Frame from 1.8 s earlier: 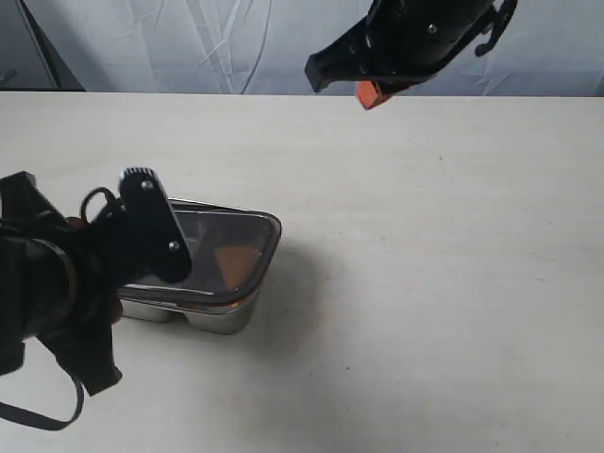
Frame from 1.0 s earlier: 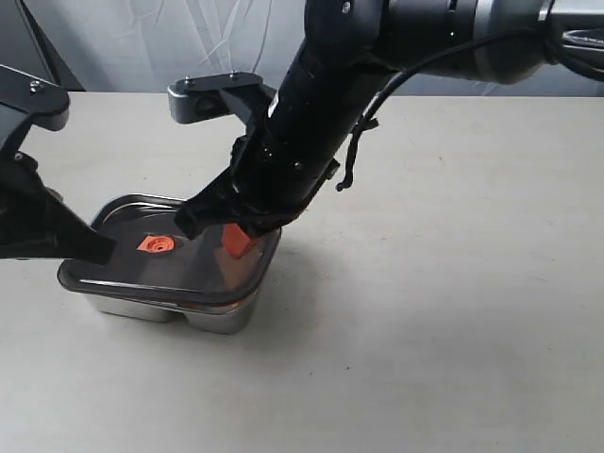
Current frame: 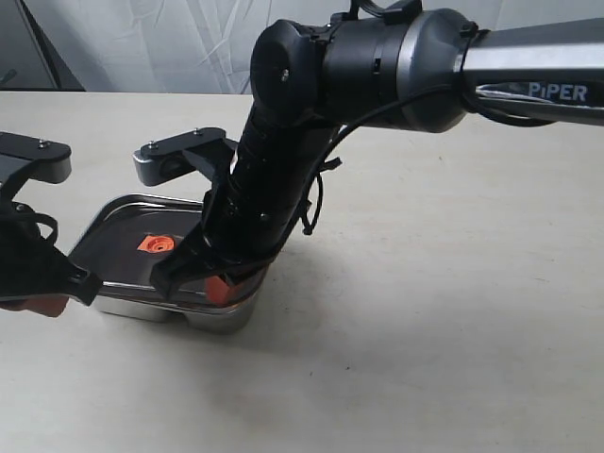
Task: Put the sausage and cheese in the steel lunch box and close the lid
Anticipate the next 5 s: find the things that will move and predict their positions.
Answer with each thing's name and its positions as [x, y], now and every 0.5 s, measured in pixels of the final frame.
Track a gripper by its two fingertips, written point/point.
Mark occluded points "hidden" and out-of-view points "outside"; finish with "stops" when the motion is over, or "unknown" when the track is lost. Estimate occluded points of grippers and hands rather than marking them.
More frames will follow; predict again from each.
robot's left gripper: [41, 292]/[42, 292] [63, 295]/[63, 296] [68, 291]/[69, 291] [98, 308]/[98, 308] [105, 305]/[105, 305] [106, 305]/[106, 305] stops
robot's right gripper: [214, 295]/[214, 295] [219, 287]/[219, 287] [223, 300]/[223, 300] [223, 299]/[223, 299] [222, 298]/[222, 298] [235, 287]/[236, 287] [303, 270]/[303, 270] [295, 317]/[295, 317] [261, 319]/[261, 319] [272, 337]/[273, 337] [264, 326]/[264, 326]

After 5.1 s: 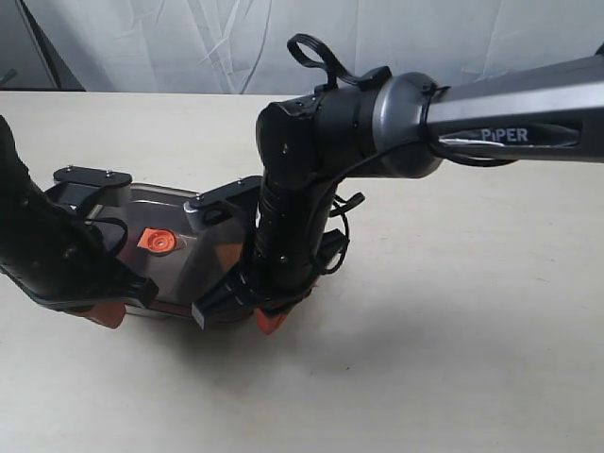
dark transparent lid with orange valve: [172, 253] [171, 250] [169, 248] [167, 246] [165, 244] stops
robot's left gripper: [107, 300]/[107, 301] [107, 300]/[107, 300] [105, 302]/[106, 302] [101, 299]/[102, 299] [77, 302]/[77, 302] [76, 303]/[76, 303] [51, 294]/[52, 294] [10, 242]/[11, 242] [21, 279]/[22, 279] [36, 283]/[37, 283] [9, 187]/[9, 187]
robot's right gripper: [263, 325]/[263, 325] [260, 317]/[260, 317] [257, 314]/[257, 314] [251, 303]/[252, 303] [249, 299]/[249, 299] [251, 298]/[251, 298] [271, 270]/[271, 270] [259, 240]/[259, 240] [258, 239]/[258, 239] [258, 239]/[258, 239] [262, 251]/[262, 250]

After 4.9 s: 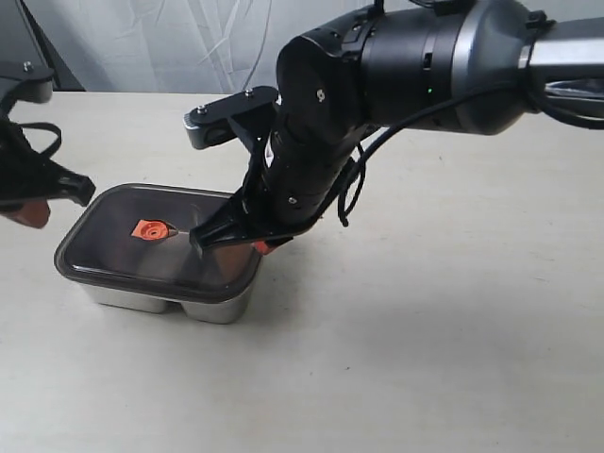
robot's left gripper: [13, 209]/[13, 209] [18, 188]/[19, 188] [19, 187]/[19, 187] [19, 187]/[19, 187] [19, 186]/[20, 186] [20, 185]/[21, 185] [39, 209]/[39, 209] [55, 222]/[55, 222] [69, 243]/[69, 243] [72, 244]/[72, 244] outside
robot's right gripper: [261, 243]/[261, 243] [270, 270]/[271, 270] [265, 272]/[265, 272] [266, 277]/[267, 277] [263, 280]/[264, 280] [275, 274]/[275, 274] [242, 215]/[242, 214] [238, 239]/[239, 239] [241, 257]/[241, 257] [245, 258]/[245, 258] [264, 111]/[264, 111]

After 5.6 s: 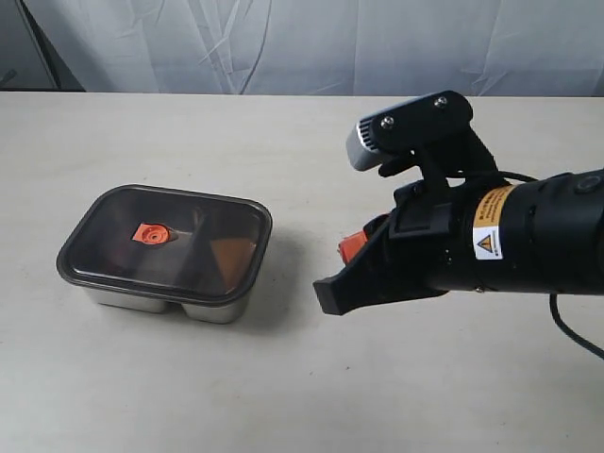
robot's right gripper: [348, 251]/[349, 251] [364, 219]/[364, 219] outside outside outside outside outside stops

